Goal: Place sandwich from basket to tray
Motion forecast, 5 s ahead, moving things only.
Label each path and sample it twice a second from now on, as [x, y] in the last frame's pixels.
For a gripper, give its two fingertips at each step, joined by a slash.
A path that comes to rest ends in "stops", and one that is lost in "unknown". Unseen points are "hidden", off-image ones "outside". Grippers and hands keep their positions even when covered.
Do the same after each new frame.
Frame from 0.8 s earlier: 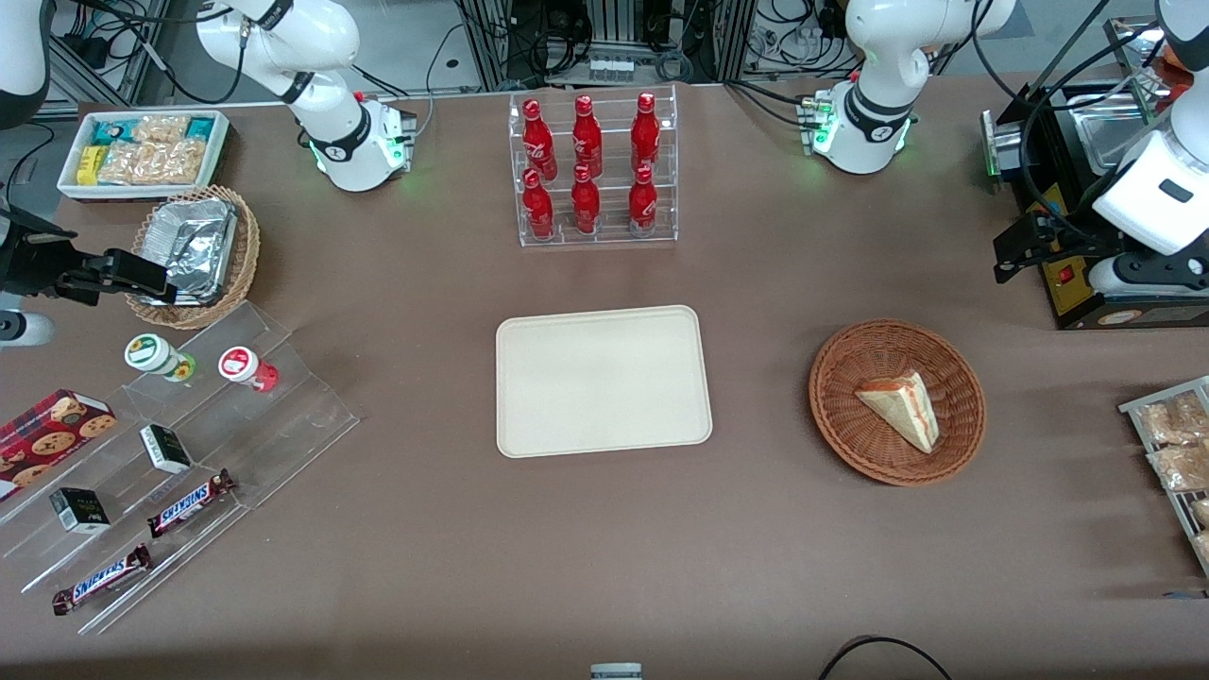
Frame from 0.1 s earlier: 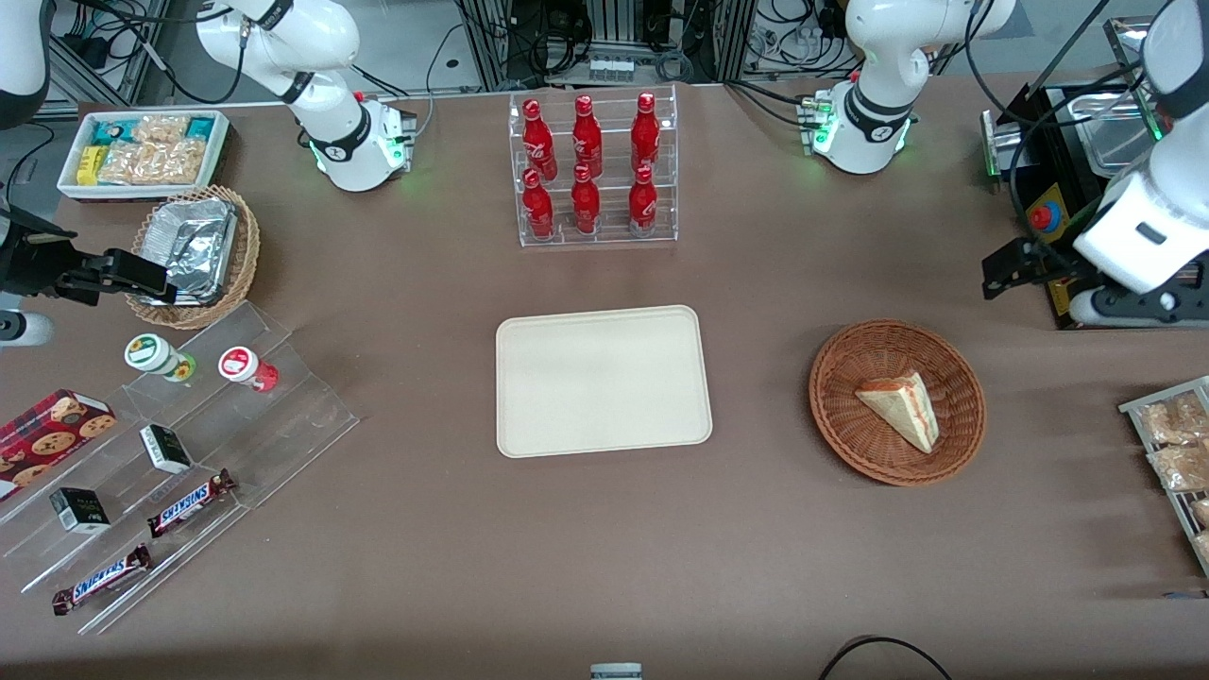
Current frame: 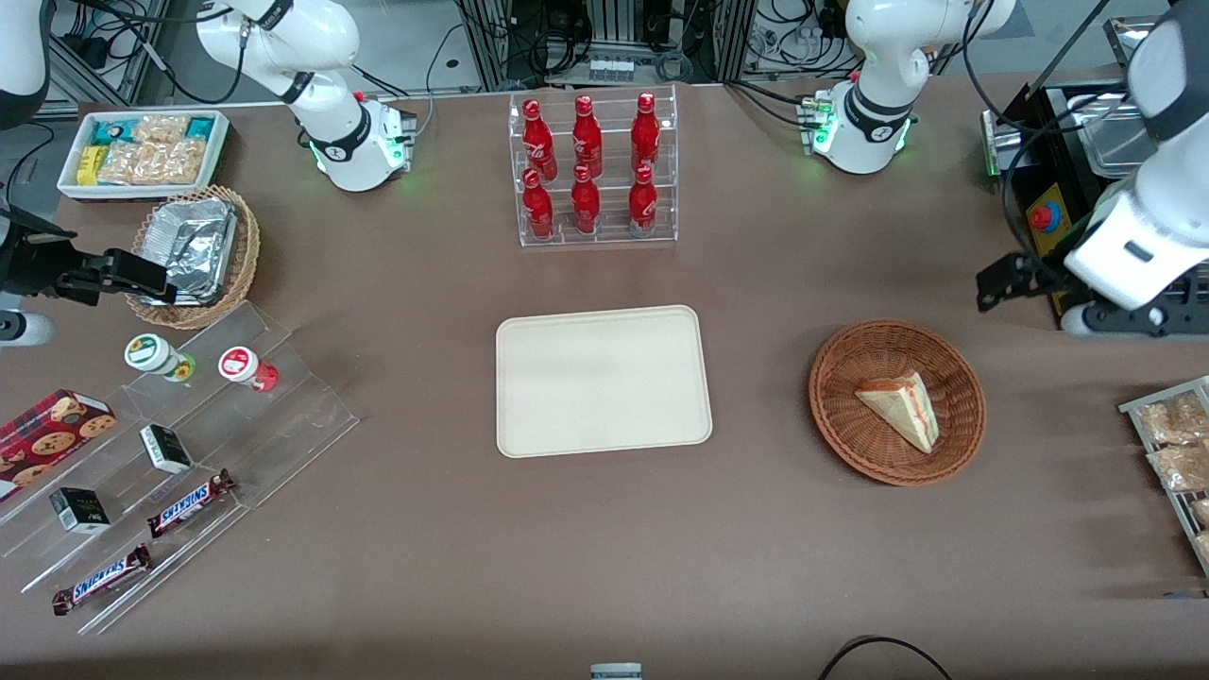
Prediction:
triangular sandwich: [903, 408] [903, 408] [903, 408] [903, 408] [903, 408] [903, 408] [885, 404] [852, 398] [755, 383] [643, 374] [600, 378]
gripper: [983, 303]/[1059, 305] [951, 364]/[1008, 345] [934, 383]/[972, 349] [909, 402]/[944, 370] [890, 412]/[922, 380] [883, 410]/[914, 379] [893, 405]/[905, 394] [875, 384]/[883, 379] [747, 349]/[756, 347] [636, 338]/[646, 338] [591, 348]/[600, 348]

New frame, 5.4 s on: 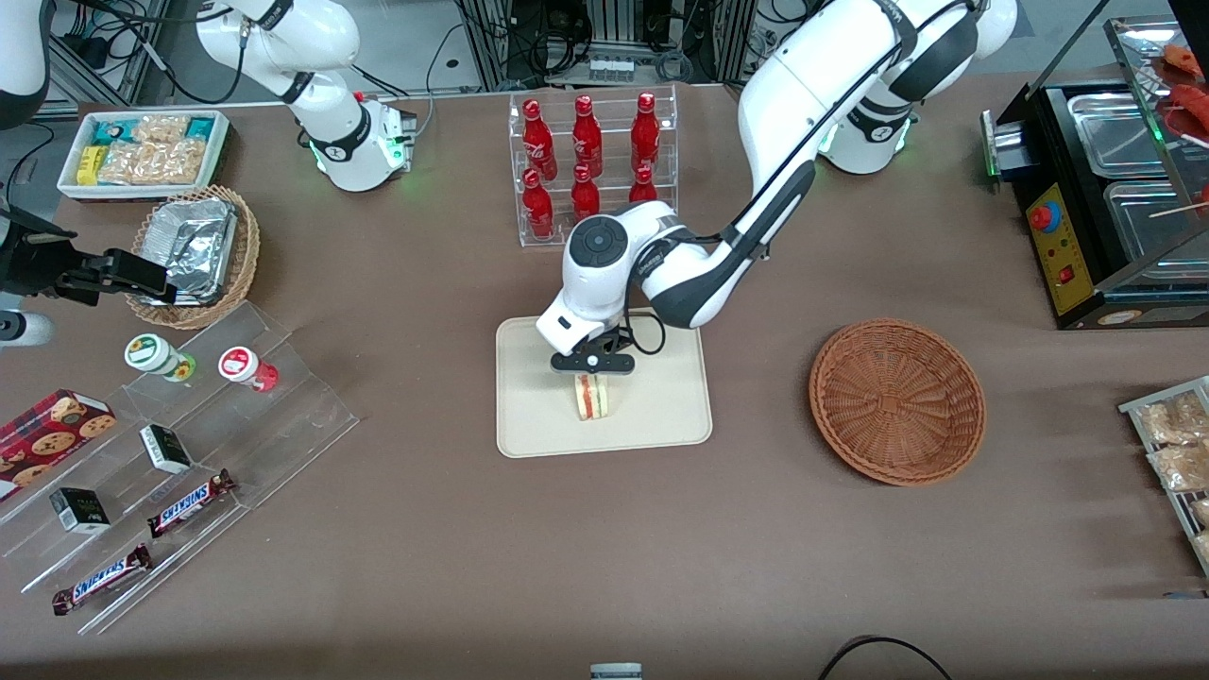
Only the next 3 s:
gripper: [586, 356]/[594, 356] [572, 358]/[606, 358] [575, 340]/[631, 337] [676, 323]/[741, 309] [792, 282]/[866, 272] [915, 239]/[994, 238] [1003, 227]/[1085, 233]

